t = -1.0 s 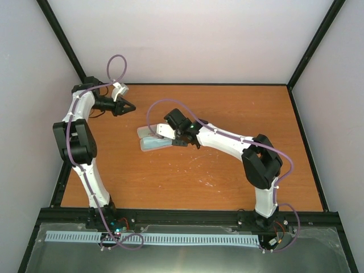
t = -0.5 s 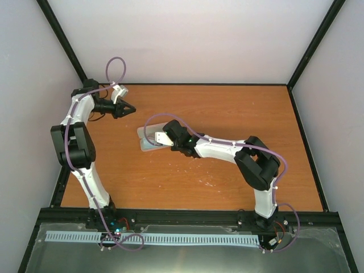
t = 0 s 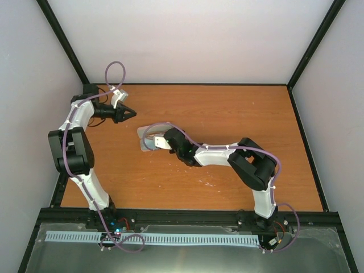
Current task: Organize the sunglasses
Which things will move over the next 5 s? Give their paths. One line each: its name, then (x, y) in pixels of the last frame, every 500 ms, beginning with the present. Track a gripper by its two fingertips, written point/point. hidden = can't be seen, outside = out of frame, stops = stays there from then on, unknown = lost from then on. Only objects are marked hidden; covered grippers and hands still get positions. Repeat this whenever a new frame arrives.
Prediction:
light-framed sunglasses: (160, 137) (158, 141) (157, 142) (157, 142) (158, 142) (158, 142) (158, 142) (158, 142) (158, 142) (158, 143) (161, 145)
robot's left gripper: (135, 113)/(136, 114) (135, 112)/(136, 114) (135, 113)/(136, 115) (135, 112)/(137, 114) (135, 113)/(137, 115) (135, 113)/(137, 115) (135, 108)/(136, 109) (153, 115)/(154, 116) (146, 118)/(146, 119) (146, 131)/(146, 131) (150, 137)/(150, 137)
robot's right gripper: (171, 133)/(171, 133) (168, 137)/(168, 137) (166, 139)/(166, 139) (166, 141)/(166, 140) (167, 145)/(167, 138) (170, 143)/(171, 134) (182, 120)/(182, 119) (183, 124)/(183, 123) (175, 156)/(176, 156) (174, 157)/(175, 156) (175, 147)/(175, 147)

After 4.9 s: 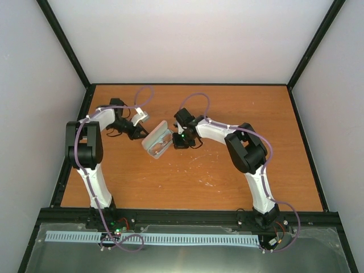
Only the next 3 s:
pink glasses case: (158, 140) (160, 140) (166, 143) (168, 144) stops
light-framed sunglasses: (161, 145) (164, 145) (169, 146) hidden hidden hidden hidden
robot's left gripper: (149, 136)/(149, 136) (153, 134)/(153, 135) (163, 137)/(163, 137) (166, 138)/(166, 138) (168, 140)/(168, 140) (158, 98)/(167, 115) (143, 128)/(157, 137)
robot's right gripper: (176, 148)/(176, 148) (175, 143)/(175, 143) (175, 141)/(175, 141) (174, 141)/(174, 141) (173, 141)/(173, 141) (203, 123)/(211, 124) (219, 134)/(231, 137)

